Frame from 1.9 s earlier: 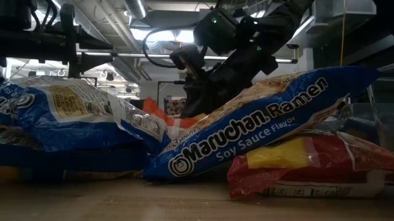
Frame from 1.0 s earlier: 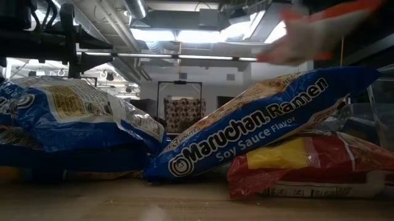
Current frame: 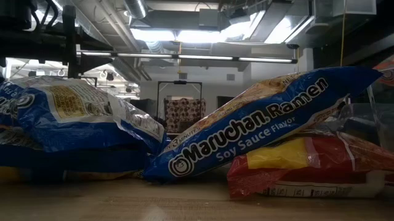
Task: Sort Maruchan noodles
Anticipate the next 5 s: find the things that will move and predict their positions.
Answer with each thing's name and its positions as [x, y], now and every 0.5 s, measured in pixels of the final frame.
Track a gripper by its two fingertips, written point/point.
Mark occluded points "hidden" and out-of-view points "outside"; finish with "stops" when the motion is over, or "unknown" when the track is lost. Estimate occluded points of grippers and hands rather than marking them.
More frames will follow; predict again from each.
orange ramen packet: [387, 72] [387, 76] [387, 88] [386, 90] [385, 100] [384, 116] stops
blue soy sauce ramen packet: [259, 123] [259, 123] [259, 123] [259, 123] [259, 123] [259, 123] [259, 123] [259, 123] [256, 125] [245, 131] [241, 139]
red and yellow roast beef ramen packet: [314, 166] [314, 166] [314, 166] [314, 166] [314, 166] [314, 166] [314, 166] [314, 166] [320, 165] [336, 164] [342, 164]
robot's right gripper: outside outside outside outside outside outside outside [239, 70]/[254, 106] [245, 109]/[257, 144] [251, 138]/[252, 141] [237, 98]/[238, 98]

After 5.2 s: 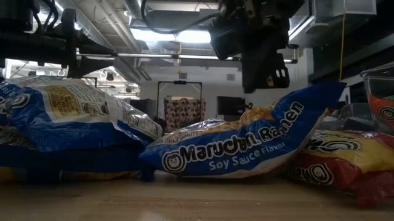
blue soy sauce ramen packet: [243, 142] [243, 142] [242, 139] [231, 128] [229, 103] [229, 87] [224, 83] [220, 78] [227, 102] [228, 118] [223, 125]
red and yellow roast beef ramen packet: [342, 164] [342, 164] [342, 163] [335, 157] [316, 140] [302, 124] [295, 112] [288, 101] [295, 122] [297, 136] [295, 141]
robot's right gripper: [247, 87]/[248, 89] [242, 100]/[255, 136] [255, 133]/[263, 160] [253, 146]/[254, 147] [244, 95]/[244, 95] [233, 65]/[233, 65] [244, 65]/[244, 65] [246, 67]/[246, 67] [246, 78]/[246, 78] [237, 114]/[243, 119] [213, 134]/[231, 149]

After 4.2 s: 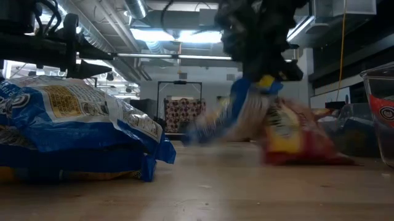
blue soy sauce ramen packet: [231, 114] [226, 121] [221, 128] [223, 128] [253, 100] [283, 73] [306, 64] [318, 83] [330, 101] [337, 113] [337, 114]
red and yellow roast beef ramen packet: [299, 134] [296, 138] [294, 143] [286, 146] [258, 143] [230, 140] [213, 138] stops
robot's right gripper: [245, 97]/[245, 98] [220, 115]/[233, 127] [216, 139]/[229, 150] [214, 126]/[215, 127] [210, 52]/[211, 54] [259, 54]/[261, 56] [325, 50]/[326, 50] [357, 79]/[357, 79] [355, 112]/[358, 112] [344, 95]/[361, 98] [335, 81]/[338, 83]

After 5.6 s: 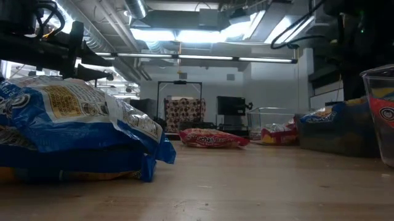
robot's right gripper: [348, 107]/[349, 107] [357, 109]/[357, 109] [275, 47]/[276, 49] [215, 93]/[233, 110] [207, 106]/[218, 116] [213, 132]/[221, 142] [222, 138]/[225, 144] [219, 132]/[219, 132] [223, 104]/[223, 104] [212, 125]/[213, 128] [223, 146]/[225, 153]

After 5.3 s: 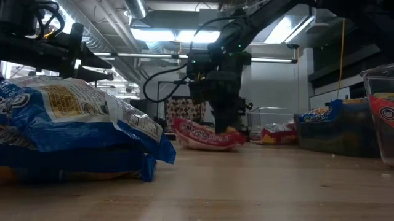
red and yellow roast beef ramen packet: [209, 135] [209, 127] [215, 97] [252, 85] [272, 92] [271, 107] [270, 117] stops
robot's left gripper: [109, 76]/[112, 68] [109, 76]/[112, 68] [109, 78]/[112, 69] [109, 78]/[112, 69] [109, 78]/[112, 69] [108, 78]/[112, 69] [109, 78]/[112, 69] [109, 80]/[110, 70] [109, 83]/[113, 75] [100, 107]/[102, 100] [93, 125]/[99, 114]
robot's right gripper: [223, 148]/[224, 149] [216, 125]/[216, 125] [226, 94]/[226, 94] [259, 80]/[259, 80] [280, 88]/[280, 88] [275, 111]/[275, 111] [269, 106]/[279, 110] [256, 74]/[267, 80] [249, 62]/[259, 70] [230, 74]/[242, 83] [219, 80]/[233, 91]

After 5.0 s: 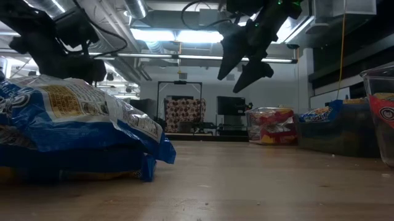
orange ramen packet: hidden hidden [145, 138] [148, 135] [152, 133] [163, 121] [172, 104] [177, 93] [181, 69] [180, 55] [180, 47]
robot's left gripper: [93, 125]/[99, 114] [102, 140]/[110, 126] [114, 143]/[123, 129] [125, 137]/[126, 135] [135, 132]/[135, 132] [153, 112]/[153, 112] [165, 90]/[165, 89] [169, 79]/[169, 79] [173, 51]/[173, 50] [172, 44]/[172, 44] [170, 31]/[170, 31]
robot's right gripper: [219, 80]/[233, 91] [219, 80]/[233, 91] [205, 78]/[217, 91] [207, 90]/[220, 103] [181, 109]/[198, 130] [177, 107]/[193, 128] [172, 97]/[186, 120] [181, 91]/[194, 115] [187, 60]/[192, 84] [186, 38]/[187, 63] [186, 35]/[187, 60]

